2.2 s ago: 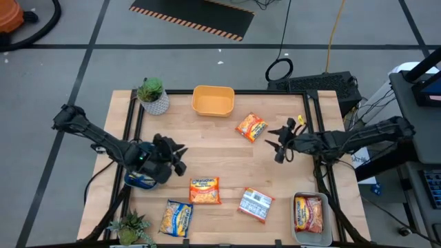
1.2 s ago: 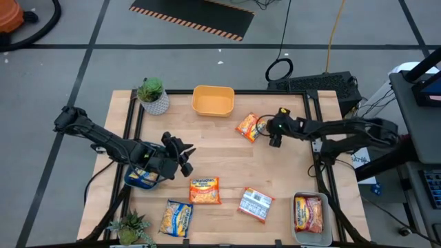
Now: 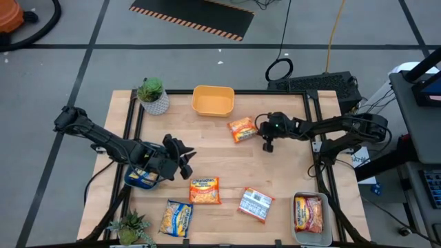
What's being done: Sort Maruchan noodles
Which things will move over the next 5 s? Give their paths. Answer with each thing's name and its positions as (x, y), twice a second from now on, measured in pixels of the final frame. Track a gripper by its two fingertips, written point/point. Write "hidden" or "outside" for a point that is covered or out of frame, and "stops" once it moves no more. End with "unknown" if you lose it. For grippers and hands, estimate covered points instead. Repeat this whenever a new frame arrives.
orange Maruchan noodle packet: (243, 130) (239, 127) (242, 122) (231, 114) (218, 105) (213, 94) (213, 97) (215, 99) stops
robot's left gripper: (194, 149)/(196, 152) (199, 139)/(201, 143) (200, 127)/(203, 130) (209, 140)/(211, 143) (207, 153)/(208, 157) (206, 155)/(207, 158) (206, 149)/(208, 153) (209, 146)/(211, 150) stops
robot's right gripper: (256, 133)/(256, 133) (250, 125)/(250, 125) (247, 111)/(247, 111) (236, 103)/(236, 103) (218, 94)/(218, 94) (217, 82)/(217, 82) (217, 85)/(217, 85) (218, 88)/(218, 88) (220, 86)/(222, 82) (225, 87)/(227, 82) (243, 127)/(244, 121)

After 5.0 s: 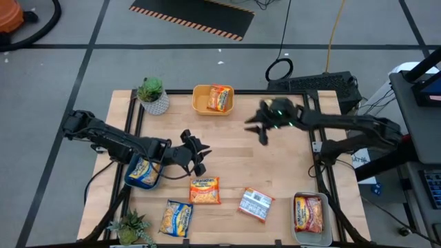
orange noodle packet with white label: (256, 205) (256, 205) (256, 205) (256, 205) (256, 205) (256, 205) (256, 205) (255, 205) (253, 199) (253, 183) (253, 162)
robot's left gripper: (210, 147)/(211, 151) (210, 148)/(212, 152) (209, 162)/(210, 166) (206, 175)/(207, 179) (205, 176)/(206, 181) (205, 177)/(206, 181) (206, 175)/(207, 179) (212, 161)/(213, 165) (213, 149)/(214, 153) (215, 141)/(217, 145) (227, 139)/(230, 148)
robot's right gripper: (243, 127)/(244, 121) (259, 158)/(259, 152) (259, 180)/(259, 174) (256, 201)/(256, 194) (260, 211)/(260, 204) (270, 206)/(271, 200) (274, 202)/(275, 195) (273, 201)/(273, 194) (265, 191)/(264, 191) (254, 160)/(254, 160) (255, 134)/(255, 134)

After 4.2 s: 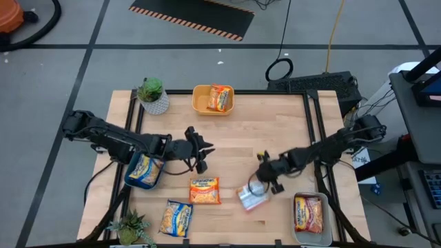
orange noodle packet with white label: (252, 196) (253, 175) (253, 154) (253, 142) (253, 143) (253, 143) (251, 135) (243, 115) (232, 98) (233, 90) (232, 95)
robot's left gripper: (213, 145)/(215, 149) (217, 140)/(219, 144) (232, 137)/(238, 150) (247, 135)/(255, 148) (248, 138)/(255, 149) (250, 143)/(253, 150) (249, 143)/(251, 148) (234, 116)/(236, 122) (218, 92)/(221, 97) (226, 94)/(229, 99) (226, 97)/(229, 102)
robot's right gripper: (259, 180)/(259, 180) (253, 148)/(253, 148) (256, 128)/(256, 128) (258, 128)/(258, 128) (259, 132)/(259, 132) (255, 132)/(255, 132) (259, 129)/(259, 127) (277, 120)/(280, 113) (281, 121)/(284, 113) stops

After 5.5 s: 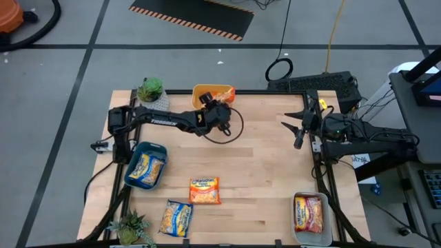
orange noodle packet with white label: (225, 97) (221, 98) (218, 99) (218, 101) (219, 103) (217, 103) (213, 102) stops
robot's left gripper: (219, 100)/(222, 105) (213, 97)/(213, 101) (212, 94)/(212, 101) (214, 101)/(217, 113) (212, 106)/(215, 117) (214, 111)/(215, 114) (208, 107)/(209, 110) (203, 100)/(208, 108) (213, 118)/(218, 128) (215, 164)/(218, 176) (209, 185)/(211, 198)
robot's right gripper: (281, 122)/(284, 114) (281, 122)/(284, 114) (281, 122)/(284, 114) (281, 122)/(284, 115) (280, 129)/(282, 122) (276, 132)/(279, 125) (274, 128)/(276, 120) (274, 125)/(276, 117) (271, 138)/(272, 131) (259, 173)/(258, 166) (238, 198)/(238, 191)

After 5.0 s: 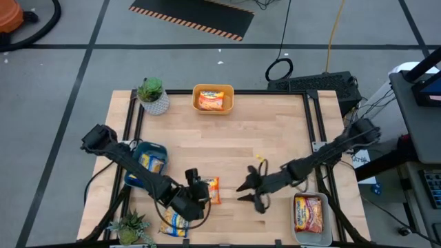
orange Maruchan noodle packet: (205, 190) (205, 190) (204, 189) (204, 188) (205, 188) (202, 188) (203, 188) (213, 181) (228, 181) (232, 180) (234, 168)
robot's left gripper: (209, 185)/(211, 198) (201, 199)/(203, 213) (199, 198)/(201, 212) (198, 184)/(201, 197) (203, 173)/(205, 185) (205, 163)/(208, 175) (206, 162)/(208, 175) (209, 168)/(212, 180) (226, 178)/(227, 192) (231, 176)/(231, 190) (236, 161)/(237, 178)
robot's right gripper: (238, 198)/(238, 191) (220, 200)/(220, 188) (219, 189)/(218, 178) (219, 182)/(216, 172) (217, 178)/(212, 169) (214, 182)/(210, 175) (213, 178)/(212, 177) (222, 171)/(222, 171) (234, 173)/(234, 173) (235, 176)/(235, 176) (243, 168)/(243, 168)

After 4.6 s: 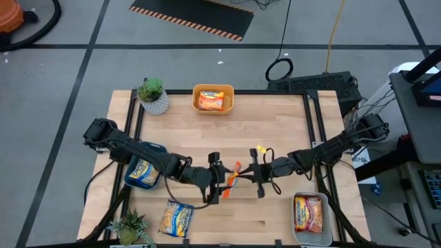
orange Maruchan noodle packet: (232, 180) (235, 165) (238, 150) (240, 140) (240, 146) (240, 152) (238, 154) (238, 142) (239, 129) (232, 116) (222, 98)
robot's left gripper: (233, 173)/(232, 187) (236, 158)/(237, 174) (242, 147)/(241, 164) (239, 133)/(242, 149) (239, 139)/(243, 154) (237, 146)/(243, 161) (232, 146)/(239, 160) (228, 138)/(235, 150) (231, 129)/(234, 134) (225, 117)/(228, 122) (214, 94)/(217, 99)
robot's right gripper: (236, 175)/(236, 175) (244, 167)/(244, 167) (243, 152)/(243, 152) (246, 134)/(246, 134) (248, 140)/(248, 140) (247, 147)/(247, 147) (242, 151)/(242, 151) (241, 141)/(241, 141) (241, 130)/(241, 130) (250, 130)/(251, 126) (258, 144)/(258, 139)

